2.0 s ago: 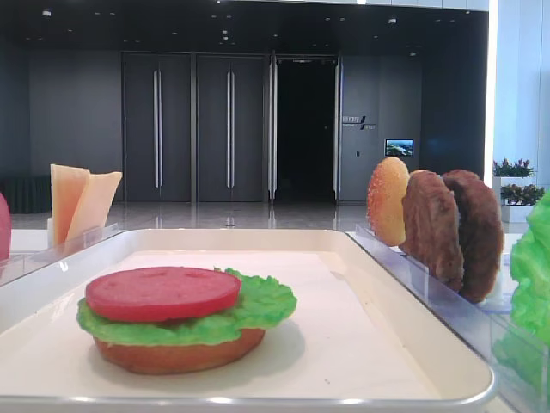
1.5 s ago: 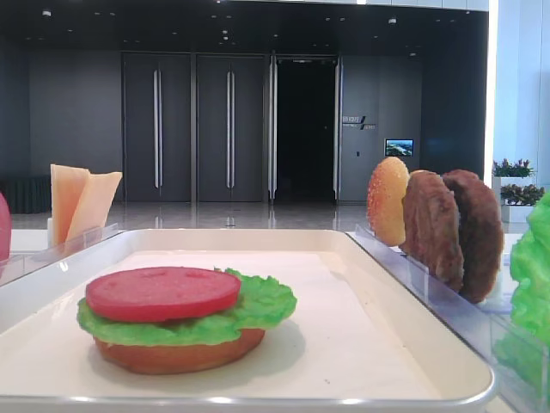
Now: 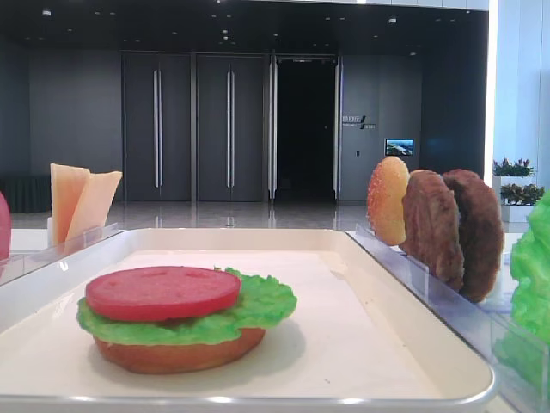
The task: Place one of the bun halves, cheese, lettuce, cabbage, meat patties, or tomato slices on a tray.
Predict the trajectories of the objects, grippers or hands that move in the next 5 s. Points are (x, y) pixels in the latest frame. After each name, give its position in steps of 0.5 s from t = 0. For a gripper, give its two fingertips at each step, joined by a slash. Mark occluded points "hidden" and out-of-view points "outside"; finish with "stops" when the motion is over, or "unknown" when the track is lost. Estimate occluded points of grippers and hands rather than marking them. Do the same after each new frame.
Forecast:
robot's right gripper: outside outside outside (413, 15)/(466, 21) (360, 59)/(429, 69) (352, 129)/(420, 134) (372, 152)/(439, 156) (362, 168)/(429, 173) (359, 182)/(425, 186) (358, 218)/(423, 220) (377, 222)/(409, 222)

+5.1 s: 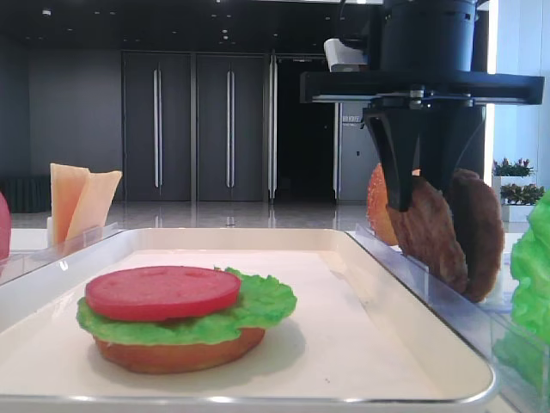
brown meat patty: (428, 233) (428, 232) (421, 164) hidden hidden hidden hidden (141, 25) (201, 81) (177, 135) (154, 189)
robot's right gripper: (384, 222)/(408, 222) (385, 220)/(409, 220) (388, 146)/(411, 147) (423, 42)/(449, 46) outside outside outside outside (202, 85)/(221, 113) (193, 130)/(213, 157) (157, 154)/(177, 180)

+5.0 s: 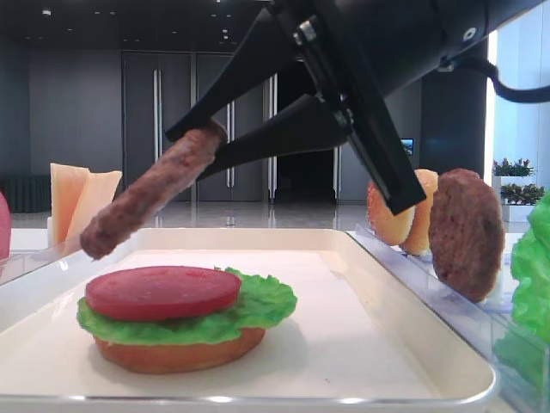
brown meat patty: (154, 189) (157, 182) (164, 189) (168, 199) (171, 209) (164, 212) (154, 213) (164, 219) (172, 224) (184, 243) (197, 267)
robot's right gripper: (157, 154)/(177, 180) (159, 149)/(178, 174) (165, 157)/(184, 182) (167, 177)/(187, 199) (173, 182)/(194, 204) (161, 172)/(182, 195) (151, 178)/(172, 200) (162, 185)/(183, 207) (161, 184)/(189, 211) (178, 201)/(226, 237) (219, 210)/(266, 235)

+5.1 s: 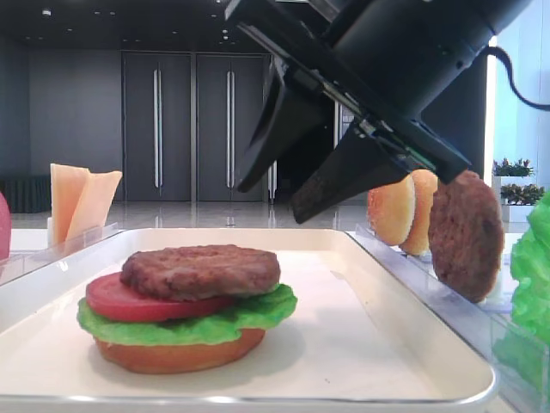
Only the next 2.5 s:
robot's right gripper: (232, 196)/(278, 220) (256, 157)/(300, 175) outside outside outside outside

